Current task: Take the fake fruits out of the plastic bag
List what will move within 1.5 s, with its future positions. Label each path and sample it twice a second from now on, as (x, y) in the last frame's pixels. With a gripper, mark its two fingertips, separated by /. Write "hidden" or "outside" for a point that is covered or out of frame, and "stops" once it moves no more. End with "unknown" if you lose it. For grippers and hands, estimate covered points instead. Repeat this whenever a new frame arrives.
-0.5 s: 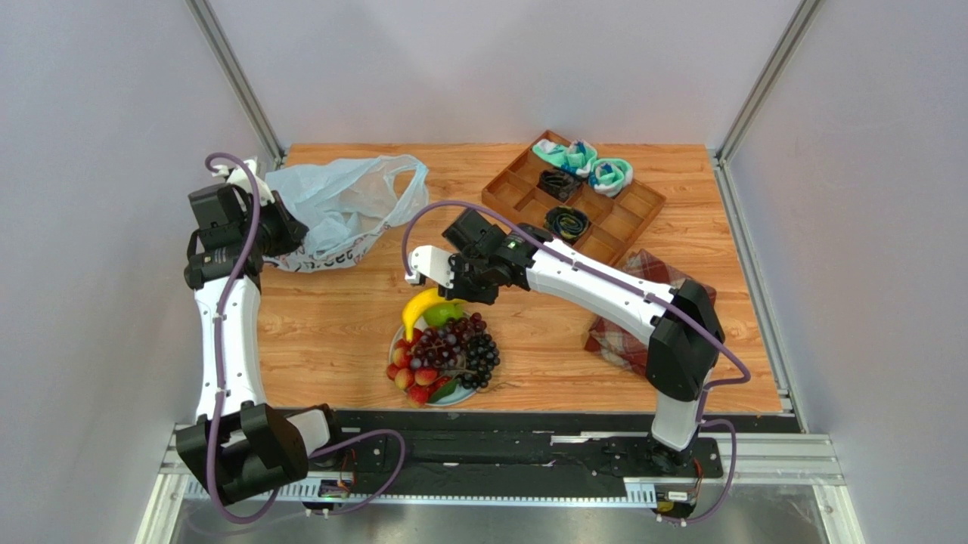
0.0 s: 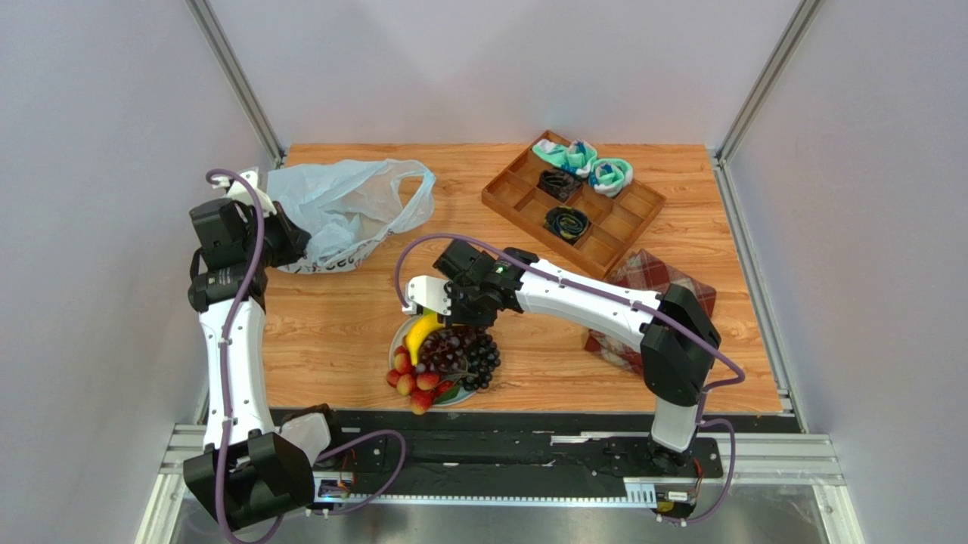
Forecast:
robot's left gripper: (307, 235)/(307, 235) (309, 233)/(309, 233) (292, 235)/(330, 224) (280, 222)/(324, 218)
robot's right gripper: (474, 320)/(474, 313) (482, 325)/(482, 298) (545, 231)/(580, 204) (571, 247)/(613, 230)

